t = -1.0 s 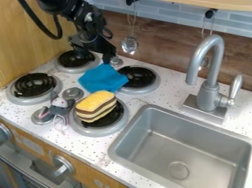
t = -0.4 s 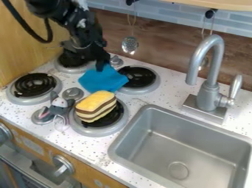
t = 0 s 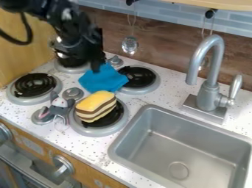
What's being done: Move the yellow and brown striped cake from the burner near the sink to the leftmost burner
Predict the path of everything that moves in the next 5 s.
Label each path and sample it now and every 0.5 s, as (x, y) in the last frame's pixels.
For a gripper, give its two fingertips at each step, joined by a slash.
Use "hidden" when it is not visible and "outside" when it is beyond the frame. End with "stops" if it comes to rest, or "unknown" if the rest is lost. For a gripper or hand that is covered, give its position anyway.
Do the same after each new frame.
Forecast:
yellow and brown striped cake: (96, 106) (96, 106) (96, 106) (96, 105) (97, 102) (92, 90) (86, 79) (77, 69) (48, 67) (41, 70) (36, 73)
black robot gripper: (66, 66)/(96, 72) (67, 87)/(94, 94) (69, 109)/(93, 117) (77, 112)/(100, 120) (80, 114)/(96, 120) (74, 103)/(89, 109) (68, 93)/(83, 98) (58, 84)/(73, 89) (33, 80)/(50, 84) (28, 80)/(46, 85) (21, 80)/(43, 86)

